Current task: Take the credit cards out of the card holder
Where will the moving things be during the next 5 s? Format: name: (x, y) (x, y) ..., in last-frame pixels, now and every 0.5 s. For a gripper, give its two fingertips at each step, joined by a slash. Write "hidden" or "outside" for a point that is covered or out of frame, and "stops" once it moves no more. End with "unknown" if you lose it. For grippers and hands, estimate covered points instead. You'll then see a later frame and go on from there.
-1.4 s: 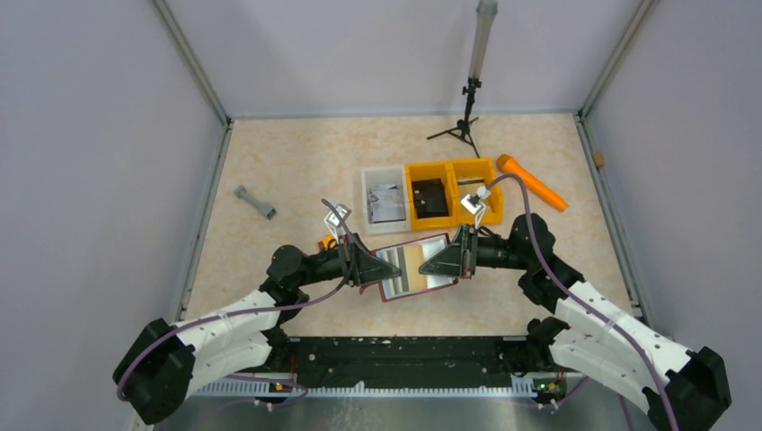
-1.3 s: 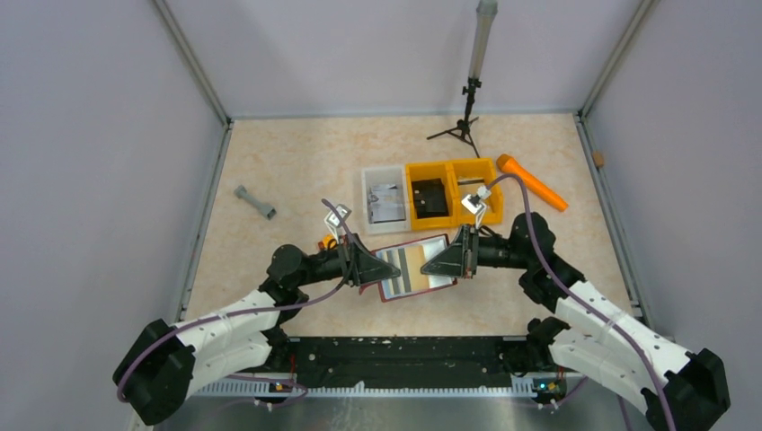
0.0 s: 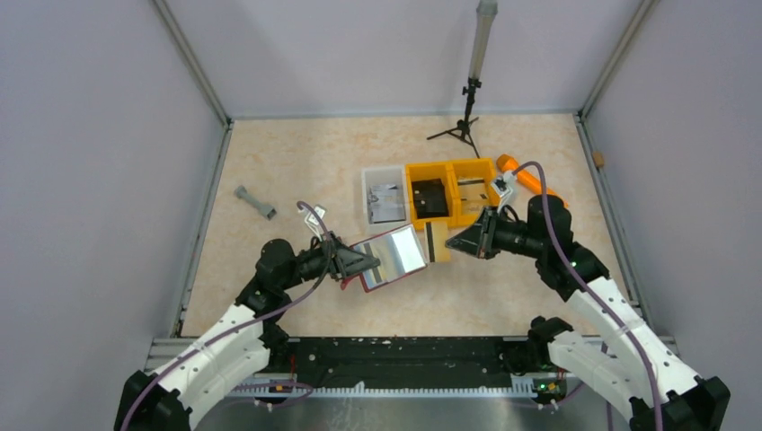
red card holder: (388, 258) (379, 264) (379, 274) stops
gold credit card with dark stripe: (438, 242) (470, 197) (476, 188) (472, 192) stops
robot's left gripper: (378, 260)/(379, 260) (369, 266)/(369, 266) (369, 274)/(370, 274) (360, 274)/(361, 274) (354, 273)/(380, 276) (368, 271)/(389, 273) (389, 288)/(397, 288) (370, 255)/(398, 257) (284, 225)/(317, 215) (247, 230)/(277, 217) (255, 213)/(285, 205)
robot's right gripper: (447, 241)/(447, 241) (475, 202)/(475, 202) (482, 187)/(482, 187) (479, 173)/(481, 186) (491, 159)/(494, 176) (496, 184)/(502, 196) (503, 197)/(511, 206) (504, 216)/(519, 222) (506, 214)/(539, 222) (523, 215)/(556, 224) (518, 212)/(550, 217)

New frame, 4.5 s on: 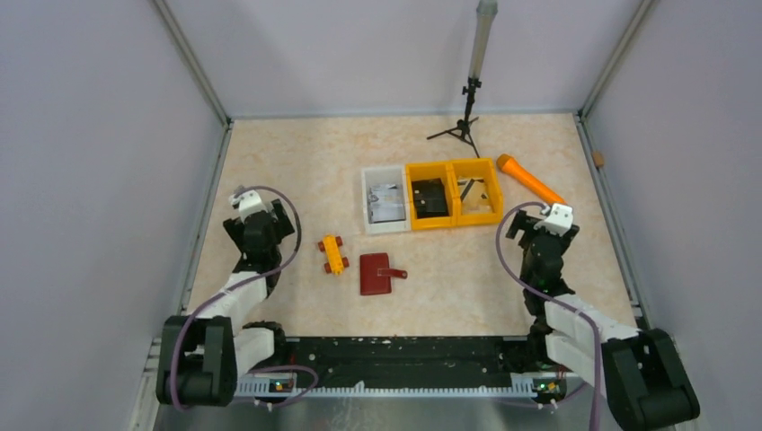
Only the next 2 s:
robot's left gripper: (248, 229)/(278, 216) (256, 210)/(286, 203) (262, 207)/(292, 202) (263, 207)/(294, 202) unknown

